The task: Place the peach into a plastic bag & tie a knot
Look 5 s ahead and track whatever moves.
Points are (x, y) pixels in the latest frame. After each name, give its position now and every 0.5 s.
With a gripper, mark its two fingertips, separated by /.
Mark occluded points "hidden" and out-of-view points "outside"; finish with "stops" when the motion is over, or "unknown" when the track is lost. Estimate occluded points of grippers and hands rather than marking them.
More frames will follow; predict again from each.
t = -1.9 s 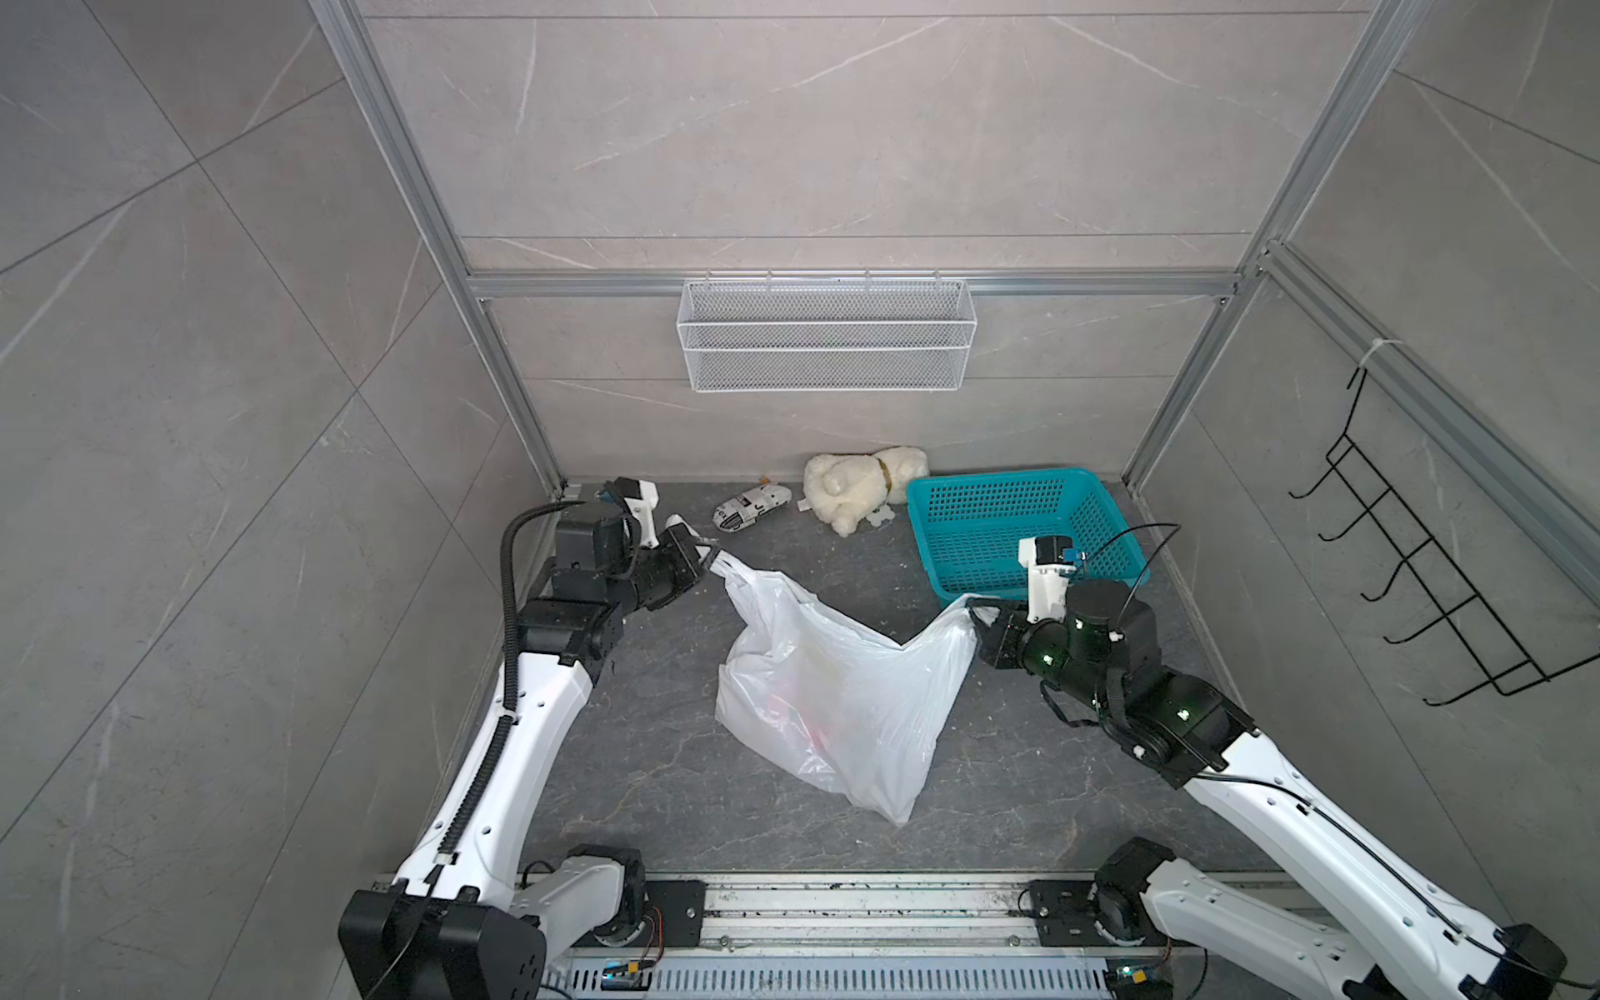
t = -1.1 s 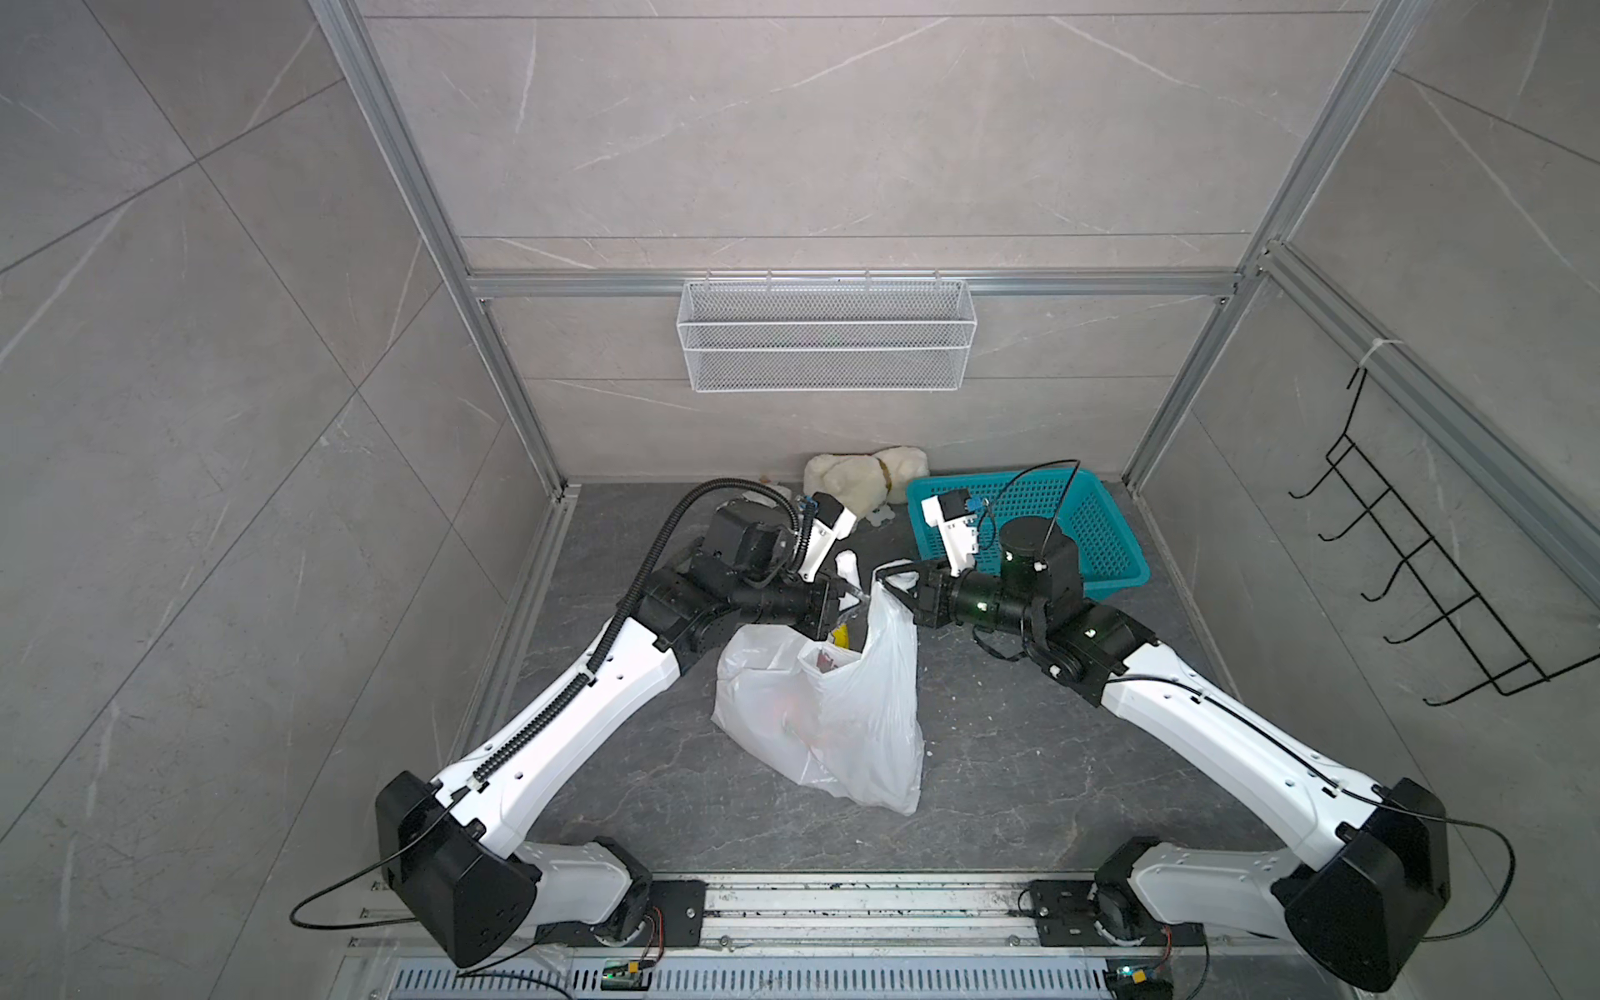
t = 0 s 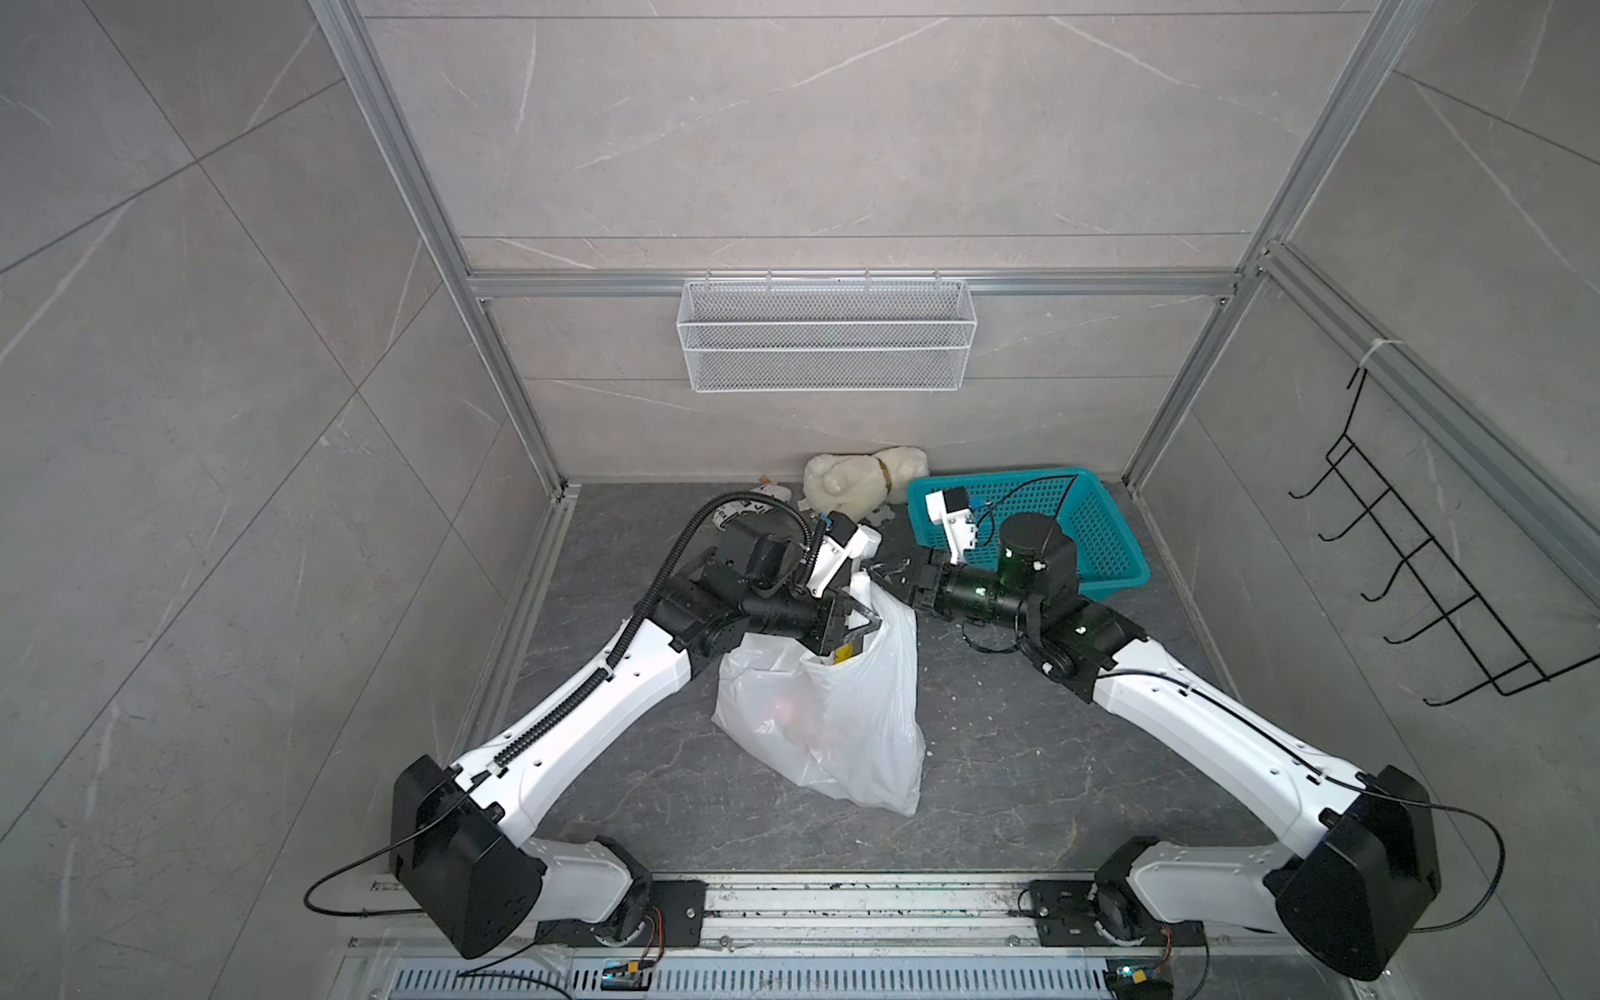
robot's left gripper: (878, 624)/(879, 625) (877, 626)/(877, 626) (864, 633)/(865, 633) (867, 630)/(867, 630) (863, 639)/(863, 640) (868, 636)/(869, 637) (871, 639)/(871, 639) (847, 621)/(871, 634) (792, 558)/(831, 554) (855, 542)/(869, 533) (857, 571)/(858, 571)
robot's right gripper: (861, 566)/(872, 574) (857, 577)/(868, 582) (856, 584)/(866, 587) (857, 591)/(867, 592) (856, 594)/(866, 594) (857, 601)/(868, 599) (860, 602)/(862, 601) stops

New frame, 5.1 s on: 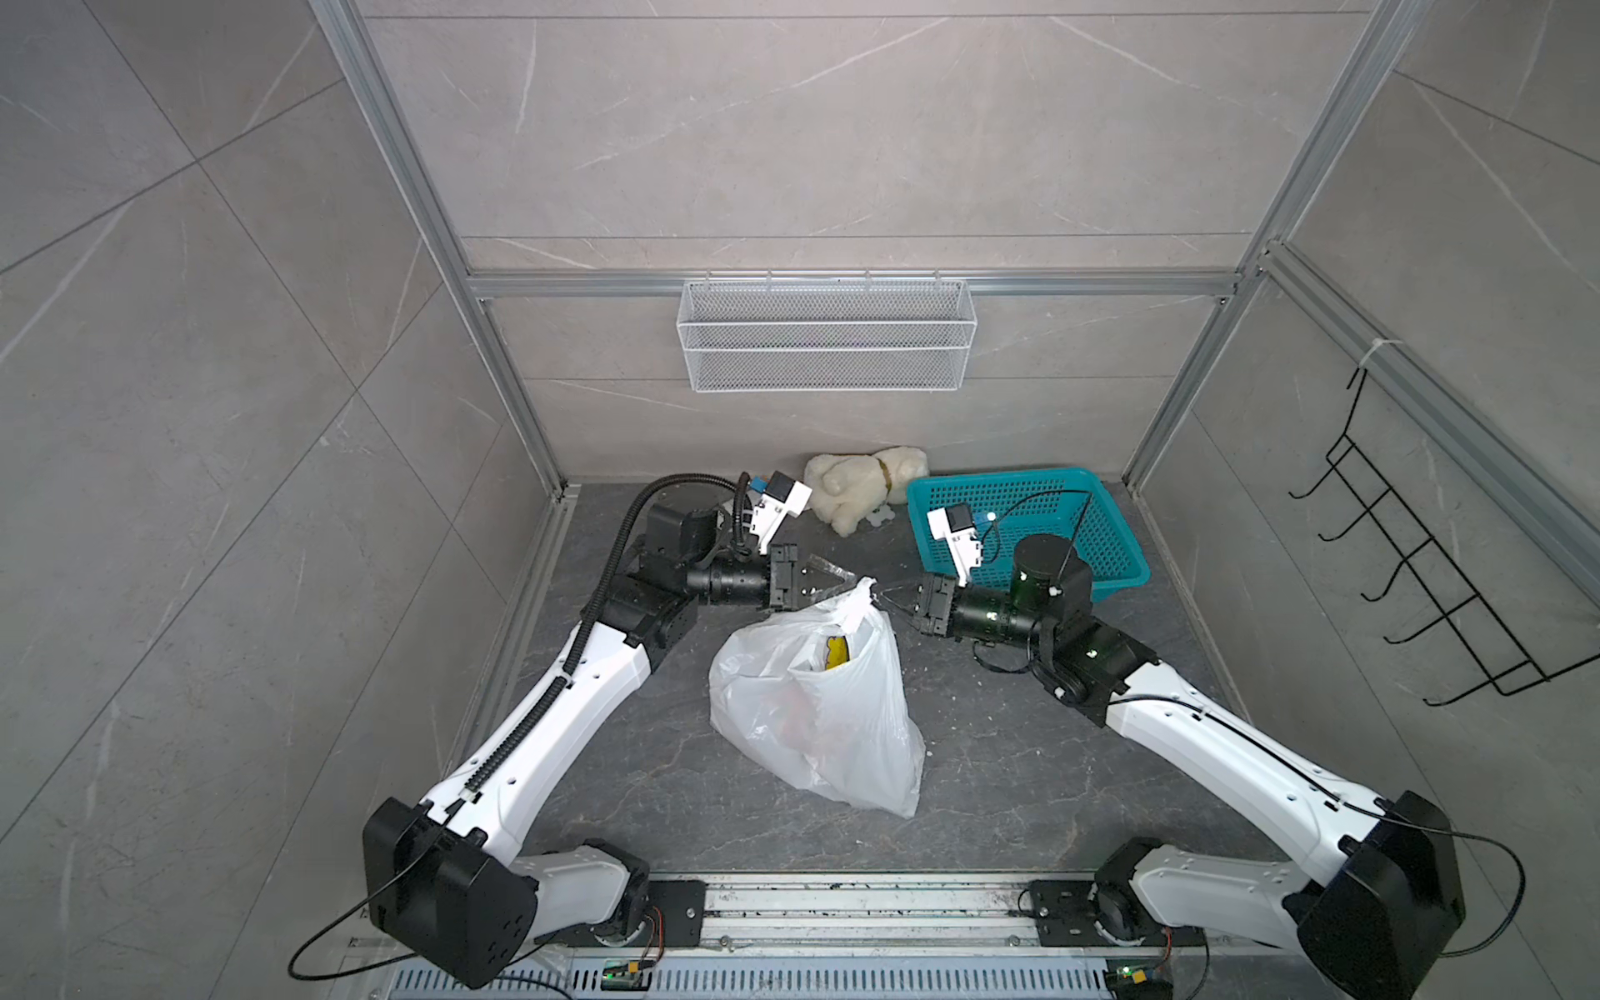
robot's left gripper: (855, 583)/(855, 583) (886, 653)/(887, 653) (879, 644)/(880, 644) (860, 630)/(860, 630) (854, 625)/(855, 625) (837, 608)/(838, 608) (835, 604)/(836, 604) (840, 604)/(841, 604) (843, 609)/(844, 609) stops
robot's right gripper: (871, 590)/(871, 590) (874, 580)/(874, 580) (873, 585)/(873, 585) (879, 604)/(880, 604) (863, 627)/(863, 627) (859, 624)/(859, 624) (860, 641)/(860, 641) (875, 646)/(888, 642) (870, 587)/(906, 575) (836, 577)/(883, 555) (830, 601)/(862, 585)

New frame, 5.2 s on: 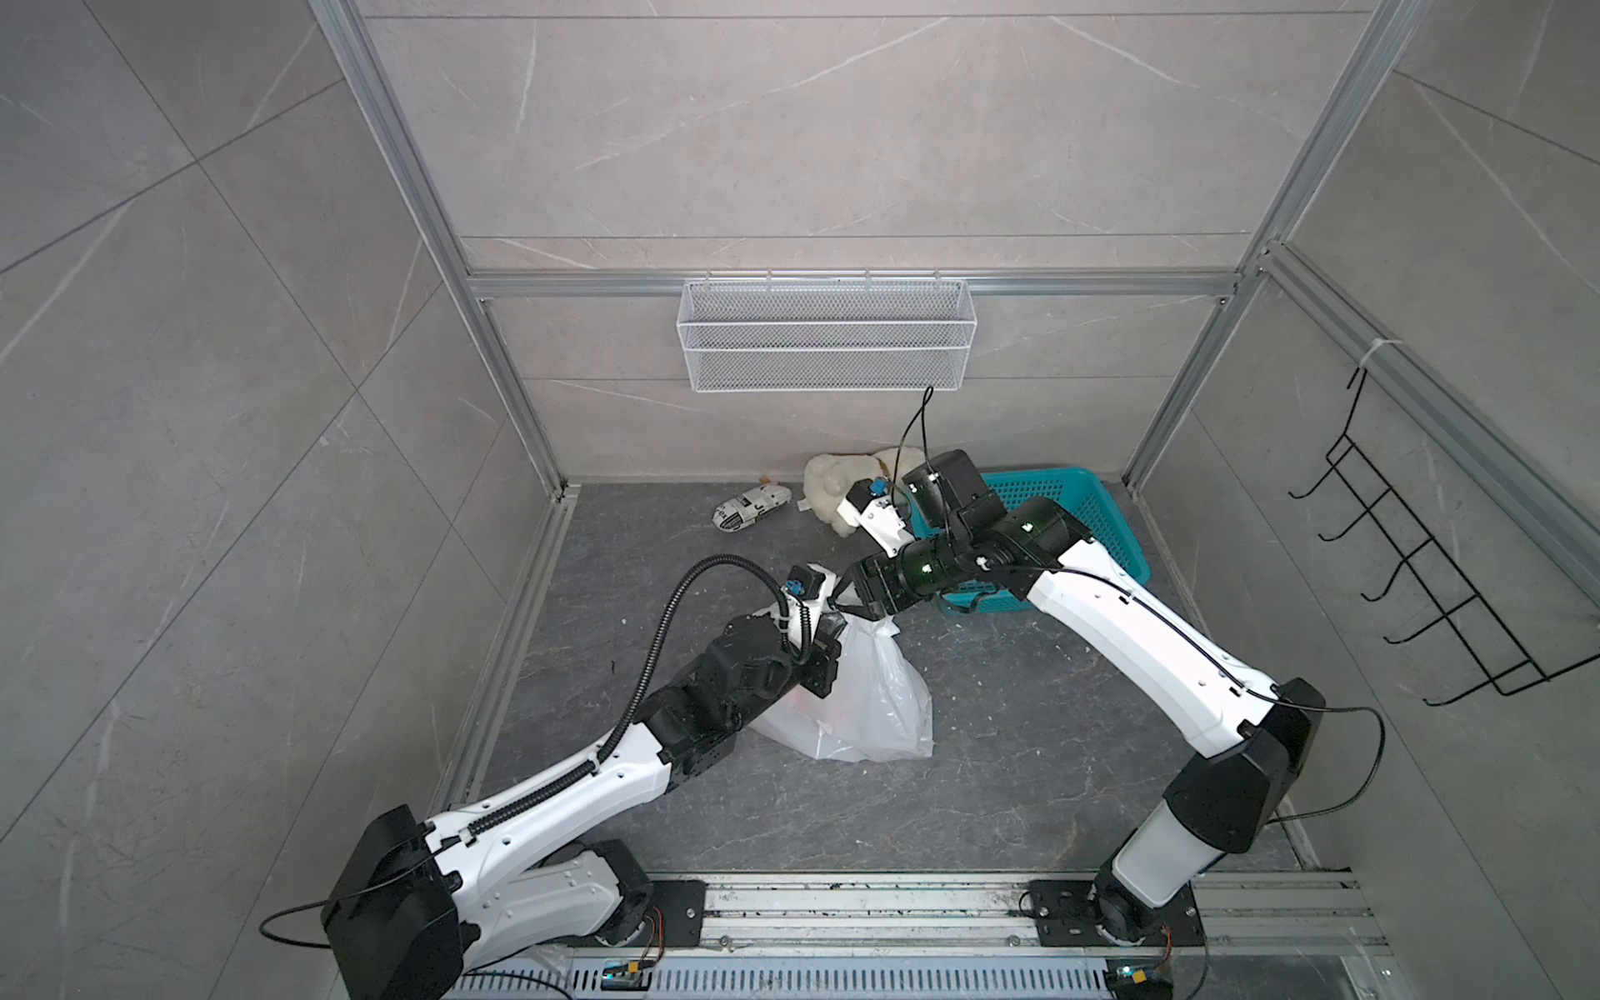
robot's left gripper: (845, 617)/(846, 618) (846, 618)/(847, 619) (845, 618)/(845, 619) (822, 603)/(852, 619) (784, 568)/(818, 573) (830, 607)/(839, 605) (814, 613)/(833, 613) (820, 627)/(829, 629) (842, 633)/(843, 633) (841, 592)/(841, 592) (849, 607)/(849, 607)
robot's right gripper: (831, 604)/(858, 590) (841, 611)/(861, 603) (843, 607)/(844, 607) (857, 609)/(857, 609) stops

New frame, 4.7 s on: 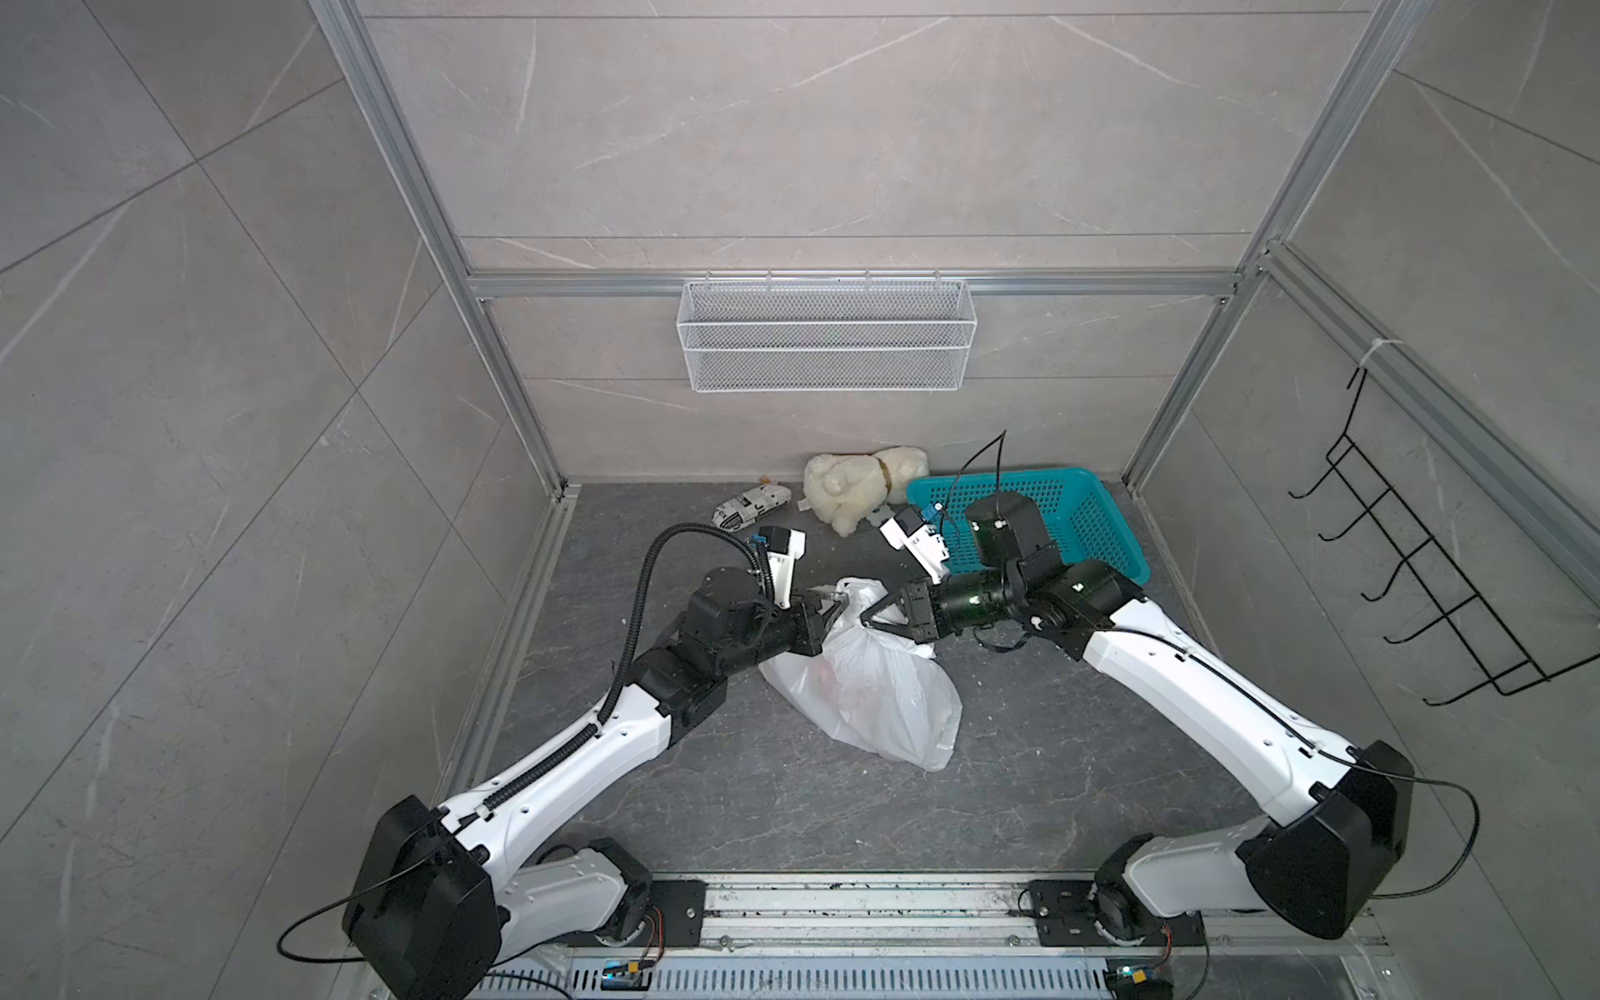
white plastic bag: (870, 677) (872, 677) (880, 682) (882, 694) (887, 699) stops
robot's left gripper: (847, 600)/(848, 601) (853, 609)/(854, 609) (866, 616)/(866, 616) (868, 610)/(868, 610) (878, 635)/(878, 635) (898, 643)/(900, 643) stops
robot's right gripper: (863, 620)/(863, 620) (867, 613)/(868, 613) (861, 614)/(861, 614) (862, 639)/(862, 639) (870, 639)/(871, 639) (879, 643)/(880, 643) (874, 644)/(892, 640) (901, 628)/(924, 623) (963, 590)/(977, 593) (913, 619)/(914, 619) (903, 639)/(910, 643)

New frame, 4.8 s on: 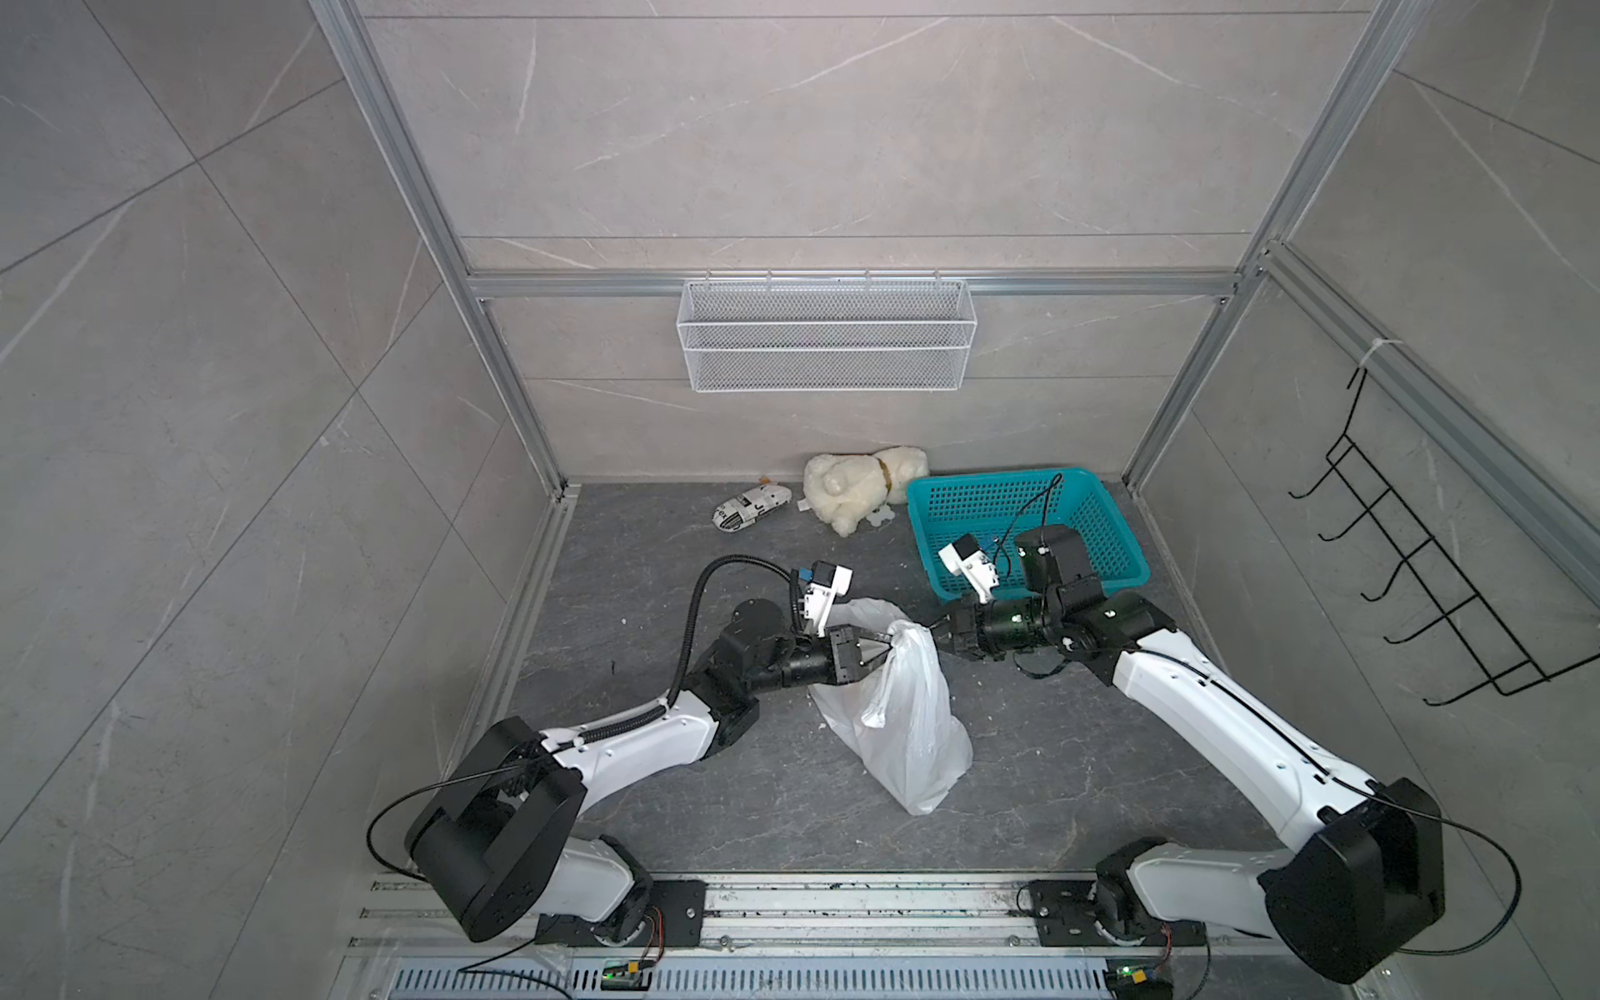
white plastic bag: (895, 705) (893, 705) (895, 704) (898, 702) (901, 703) (911, 705) (910, 700) (884, 694) (862, 706) stops
robot's left gripper: (903, 647)/(903, 647) (901, 644)/(902, 644) (897, 644)/(897, 644) (904, 649)/(904, 649) (904, 654)/(904, 654) (871, 647)/(883, 649) (846, 635)/(870, 639) (849, 629)/(878, 651) (831, 640)/(861, 674) (852, 647)/(880, 684) (868, 658)/(869, 659)
robot's right gripper: (908, 636)/(910, 637) (899, 635)/(907, 641) (891, 628)/(896, 638) (882, 630)/(886, 640) (884, 636)/(884, 636) (889, 637)/(890, 637) (895, 635)/(895, 635) (880, 623)/(880, 623) (862, 648)/(861, 647) (857, 650)/(857, 650) (857, 637)/(859, 636)

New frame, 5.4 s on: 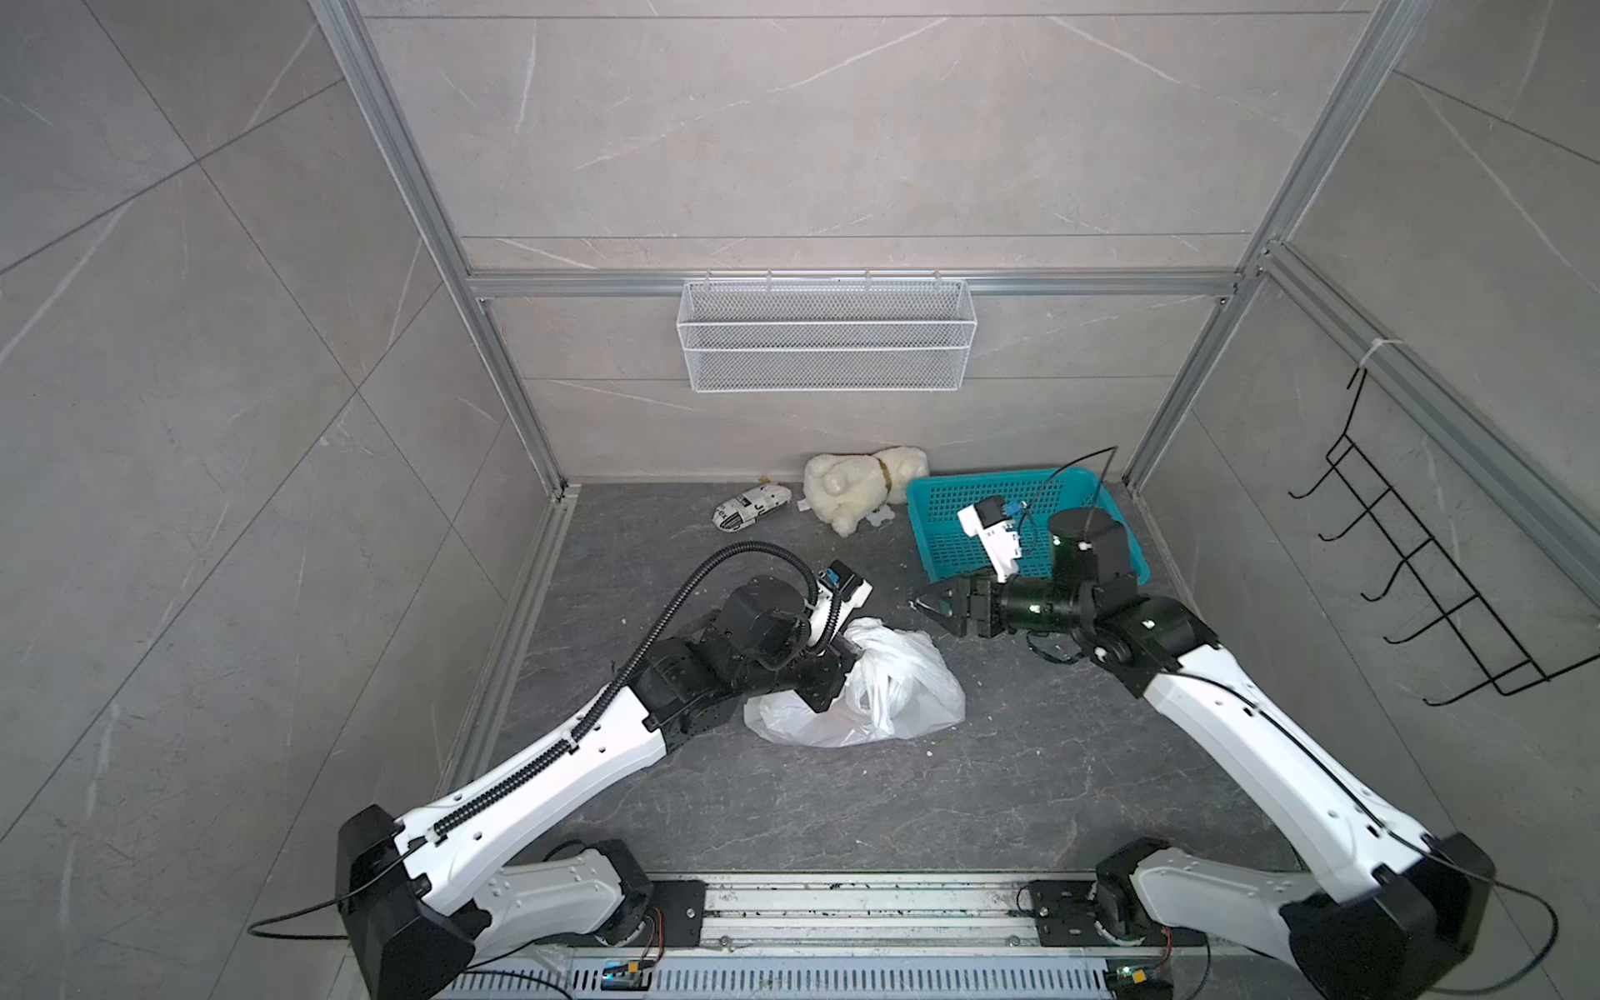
robot's left gripper: (861, 653)/(862, 654) (855, 650)/(856, 650) (847, 654)/(861, 665) (821, 648)/(854, 676) (827, 605)/(863, 651) (852, 623)/(875, 684) (774, 624)/(807, 697) (798, 668)/(817, 742) (823, 657)/(828, 709) (819, 642)/(820, 643) (859, 659)/(859, 660)
robot's right gripper: (907, 598)/(932, 590) (872, 674)/(894, 640) (873, 650)/(873, 649) (901, 631)/(901, 631) (910, 625)/(910, 625) (916, 621)/(916, 621) (920, 623)/(920, 623) (920, 624)/(920, 624) (918, 628)/(918, 628) (919, 626)/(919, 626) (906, 625)/(906, 625)

